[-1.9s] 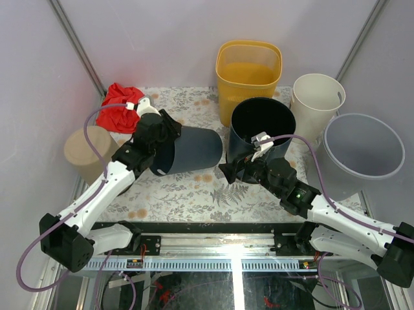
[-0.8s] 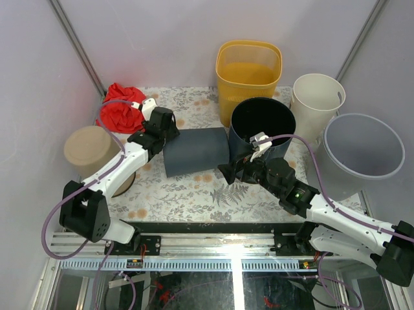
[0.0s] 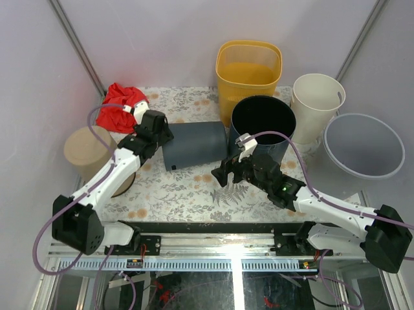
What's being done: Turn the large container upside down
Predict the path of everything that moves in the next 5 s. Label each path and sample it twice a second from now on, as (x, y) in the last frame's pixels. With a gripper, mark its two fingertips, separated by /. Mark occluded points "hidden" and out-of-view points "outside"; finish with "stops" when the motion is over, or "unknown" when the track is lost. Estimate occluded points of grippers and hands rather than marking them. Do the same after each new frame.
small slate-gray bin: (193, 145) (194, 148) (194, 146) (194, 143) (193, 139) (192, 131) (190, 123) (190, 121) (190, 121) (191, 123) (187, 127)
robot's left gripper: (155, 138)/(166, 132) (161, 145)/(170, 139) (164, 157)/(170, 152) (161, 165)/(169, 160) (169, 164)/(175, 159) (161, 153)/(168, 147) (159, 150)/(167, 144) (156, 139)/(164, 131) (158, 127)/(165, 119) (166, 120)/(169, 115) (169, 123)/(169, 123)
robot's right gripper: (213, 170)/(230, 160) (212, 171)/(230, 161) (213, 171)/(230, 161) (216, 165)/(235, 157) (216, 165)/(235, 157) (215, 166)/(234, 158) (213, 167)/(231, 158) (208, 162)/(227, 153) stops

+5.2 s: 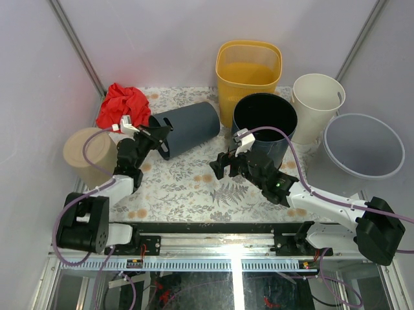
small slate-gray bin: (184, 130) (181, 144) (182, 152) (183, 159) (192, 168) (193, 172) (191, 173) (188, 173) (185, 171) stops
robot's left gripper: (168, 124)/(168, 124) (167, 141)/(167, 141) (170, 161)/(171, 160) (172, 166)/(173, 166) (178, 174)/(178, 174) (178, 178)/(178, 178) (175, 181)/(176, 180) (164, 175)/(168, 172) (159, 170)/(163, 167) stops
robot's right gripper: (211, 162)/(230, 153) (212, 162)/(231, 153) (212, 163)/(231, 154) (211, 165)/(229, 156) (211, 164)/(230, 155) (216, 169)/(235, 162) (214, 174)/(231, 166) (209, 181)/(222, 171) (212, 179)/(228, 170) (205, 166)/(222, 158) (200, 168)/(217, 160)

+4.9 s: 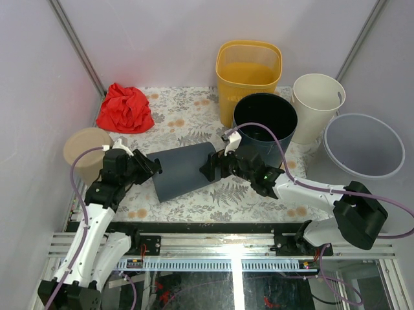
small slate-gray bin: (183, 171) (189, 172) (197, 170) (196, 167) (195, 167) (195, 168) (195, 169) (196, 166) (196, 160) (195, 152) (184, 143)
robot's left gripper: (156, 169)/(160, 166) (161, 162)/(167, 159) (171, 153)/(177, 151) (164, 150)/(174, 147) (160, 161)/(170, 158) (164, 171)/(172, 168) (164, 171)/(172, 168) (166, 173)/(173, 170) (169, 176)/(175, 172) (173, 175)/(178, 171) (175, 179)/(181, 176)
robot's right gripper: (201, 168)/(218, 160) (206, 171)/(222, 163) (216, 172)/(233, 165) (215, 172)/(232, 164) (214, 172)/(232, 164) (214, 173)/(231, 165) (212, 170)/(230, 162) (209, 160)/(229, 152) (205, 152)/(225, 142) (200, 142)/(220, 132) (183, 138)/(203, 126)

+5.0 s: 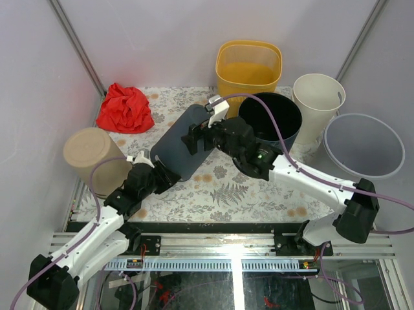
small slate-gray bin: (183, 143) (179, 144) (173, 144) (178, 141) (187, 137) (183, 138) (180, 140) (177, 138) (182, 117) (178, 100) (178, 98)
robot's left gripper: (175, 180)/(181, 176) (174, 183)/(181, 179) (171, 183)/(179, 178) (175, 171)/(183, 166) (174, 169)/(182, 165) (172, 169)/(180, 165) (169, 166)/(178, 161) (181, 163)/(189, 158) (185, 140)/(194, 134) (163, 126)/(170, 118) (160, 126)/(167, 119)
robot's right gripper: (182, 138)/(202, 126) (172, 140)/(192, 127) (167, 142)/(186, 129) (163, 154)/(180, 140) (166, 153)/(184, 139) (177, 145)/(196, 132) (196, 154)/(216, 141) (214, 161)/(234, 148) (226, 162)/(246, 151) (231, 160)/(252, 150) (236, 158)/(258, 150)

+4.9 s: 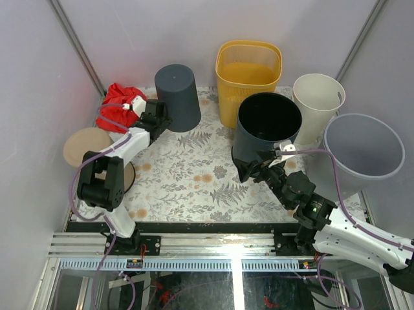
large dark blue bin: (266, 134) (266, 134) (266, 134) (266, 134) (266, 134) (266, 134) (261, 132) (263, 138) (255, 133) (251, 134) (251, 137)
robot's left gripper: (159, 126)/(166, 119) (177, 146)/(186, 141) (176, 166)/(184, 162) (176, 165)/(184, 161) (175, 165)/(184, 161) (175, 165)/(184, 161) (175, 165)/(184, 161) (175, 164)/(184, 160) (173, 164)/(182, 160) stops
robot's right gripper: (236, 158)/(257, 150) (253, 138)/(279, 136) (264, 108)/(293, 110) (285, 112)/(312, 116) (287, 119)/(310, 123) (291, 121)/(301, 122) (296, 123)/(296, 123) (294, 117)/(294, 117) (271, 110)/(271, 110) (245, 113)/(245, 113) (234, 122)/(234, 122)

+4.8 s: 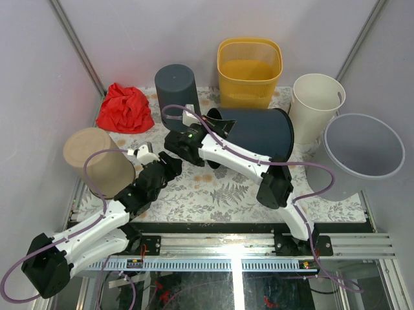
large dark blue bin: (250, 138) (252, 137) (252, 139) (250, 141) (250, 144) (250, 147) (250, 147) (249, 145) (249, 142) (242, 141) (236, 144)
robot's left gripper: (171, 164)/(181, 160) (171, 165)/(180, 161) (171, 165)/(180, 161) (171, 165)/(181, 161) (189, 163)/(197, 160) (215, 170)/(221, 170) (226, 171)/(234, 172) (228, 165)/(235, 166) (226, 164)/(233, 164) (219, 161)/(226, 161) (206, 155)/(213, 154)
robot's right gripper: (235, 121)/(235, 121) (231, 124)/(231, 124) (224, 132)/(226, 128) (208, 133)/(219, 127) (210, 135)/(226, 129) (224, 134)/(240, 130) (231, 134)/(248, 131) (263, 131)/(285, 132) (275, 123)/(296, 128) (266, 127)/(283, 131) (258, 142)/(270, 144)

